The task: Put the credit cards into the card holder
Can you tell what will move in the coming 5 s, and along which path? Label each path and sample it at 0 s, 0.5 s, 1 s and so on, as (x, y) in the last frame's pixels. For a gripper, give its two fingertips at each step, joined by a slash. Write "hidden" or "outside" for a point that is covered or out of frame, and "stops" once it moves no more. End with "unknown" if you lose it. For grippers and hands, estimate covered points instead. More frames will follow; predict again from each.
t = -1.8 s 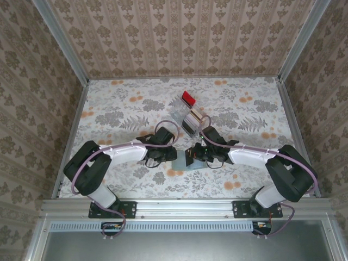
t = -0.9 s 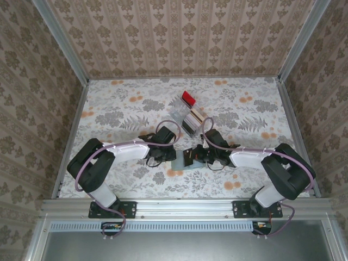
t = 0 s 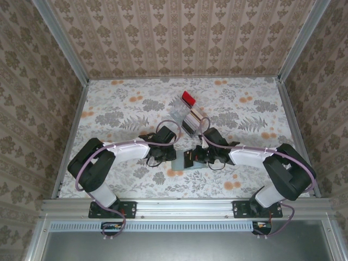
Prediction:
black credit card: (189, 159) (186, 159) (184, 160) (182, 161) stops
robot's left gripper: (170, 157)/(173, 157) (170, 157)/(173, 157) (170, 157)/(173, 157) (170, 157)/(173, 157) (170, 157)/(174, 157) (170, 157)/(176, 156) (170, 157)/(175, 156) (167, 151)/(174, 150) (157, 146)/(167, 143) (154, 146)/(164, 142) (153, 146)/(163, 143)
robot's right gripper: (191, 158)/(191, 158) (189, 159)/(189, 159) (184, 160)/(186, 160) (188, 161)/(189, 161) (184, 161)/(185, 162) (186, 159)/(189, 160) (197, 161)/(201, 162) (197, 131)/(203, 130) (191, 123)/(196, 120) (192, 122)/(197, 118) (193, 120)/(197, 117)

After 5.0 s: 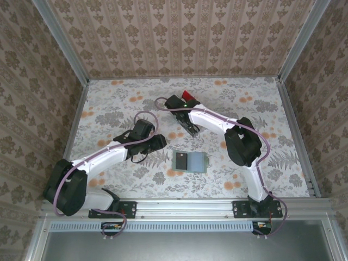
pale pink credit card: hidden hidden (187, 123) (187, 123) (186, 122) (185, 122) (182, 126) (179, 130) (180, 142) (181, 155) (186, 159)
robot's left gripper: (153, 146)/(163, 143) (153, 147)/(163, 143) (153, 147)/(163, 143) (156, 145)/(166, 141) (166, 130)/(174, 123) (175, 122)/(180, 116) (179, 119)/(179, 119) (175, 127)/(175, 127) (171, 140)/(171, 140) (175, 152)/(175, 152) (182, 155)/(182, 155)
robot's right gripper: (193, 120)/(197, 117) (195, 118)/(196, 117) (195, 116)/(195, 116) (198, 113)/(198, 113) (195, 117)/(195, 117) (190, 121)/(190, 121) (189, 120)/(189, 120) (194, 127)/(196, 129) (189, 144)/(193, 146) (197, 156)/(200, 157) (205, 160)/(208, 160)

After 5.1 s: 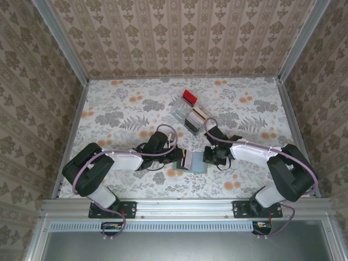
pale pink credit card: (187, 159) (191, 160) (192, 161) (192, 161) (192, 161) (192, 161) (192, 161) (192, 161) (192, 161) stops
robot's left gripper: (183, 155)/(183, 155) (187, 157)/(187, 157) (186, 158)/(188, 158) (186, 161)/(192, 160) (189, 161)/(195, 161) (186, 158)/(194, 159) (187, 160)/(194, 160) (187, 160)/(195, 160) (183, 157)/(191, 158) (186, 157)/(193, 158) (190, 159)/(197, 160)

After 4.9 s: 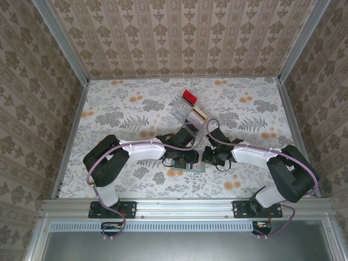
robot's left gripper: (189, 159)/(196, 160) (191, 159)/(198, 159) (178, 144)/(186, 143) (166, 136)/(176, 133) stops
robot's right gripper: (204, 160)/(206, 161) (204, 160)/(206, 161) (205, 149)/(209, 150) (202, 122)/(208, 121) (199, 113)/(205, 110) (199, 115)/(205, 111) (201, 113)/(206, 109) stops

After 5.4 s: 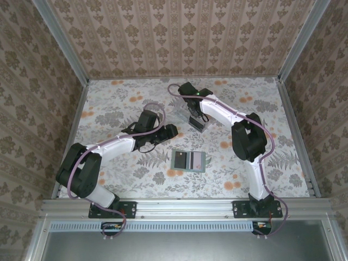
orange credit card: hidden hidden (204, 110) (207, 110) (203, 111) (197, 112) (191, 116) (188, 115) (188, 115) (190, 117) (194, 122)
robot's left gripper: (166, 137)/(176, 133) (166, 137)/(177, 132) (167, 136)/(177, 132) (167, 136)/(177, 132) (167, 136)/(178, 131) (171, 123)/(179, 115) (181, 117)/(187, 109) (187, 111)/(187, 111) (185, 111)/(185, 111) (184, 109)/(184, 109) (178, 129)/(181, 120)
robot's right gripper: (203, 110)/(208, 107) (207, 107)/(207, 106) (206, 107)/(207, 107) (208, 106)/(208, 106) (210, 102)/(210, 102) (201, 111)/(201, 111) (195, 116)/(195, 116) (195, 115)/(195, 115) (192, 113)/(194, 116) (191, 111)/(192, 112) (198, 121)/(198, 121)

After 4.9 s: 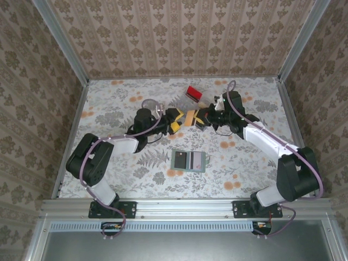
pale pink credit card: (195, 161) (195, 161) (195, 161) (195, 161) (195, 160) (193, 159) (192, 158) (190, 157) (185, 159) (180, 160) (180, 160)
orange credit card: (191, 118) (202, 149) (205, 159) (204, 159) (203, 159) (202, 158) (200, 155) (196, 155) (192, 155) (188, 156) (189, 158)
robot's left gripper: (181, 123)/(183, 114) (165, 144)/(175, 138) (166, 157)/(176, 153) (167, 158)/(176, 156) (169, 159)/(176, 157) (170, 159)/(176, 157) (170, 159)/(176, 157) (169, 158)/(178, 155) (169, 153)/(179, 151) (167, 153)/(179, 150) (168, 156)/(177, 154)
robot's right gripper: (194, 117)/(194, 117) (204, 147)/(204, 147) (207, 156)/(208, 156) (206, 156)/(206, 156) (206, 157)/(206, 157) (203, 155)/(203, 155) (202, 152)/(202, 152) (197, 153)/(197, 153) (193, 153)/(193, 153) (191, 152)/(191, 153) (192, 157)/(192, 157)

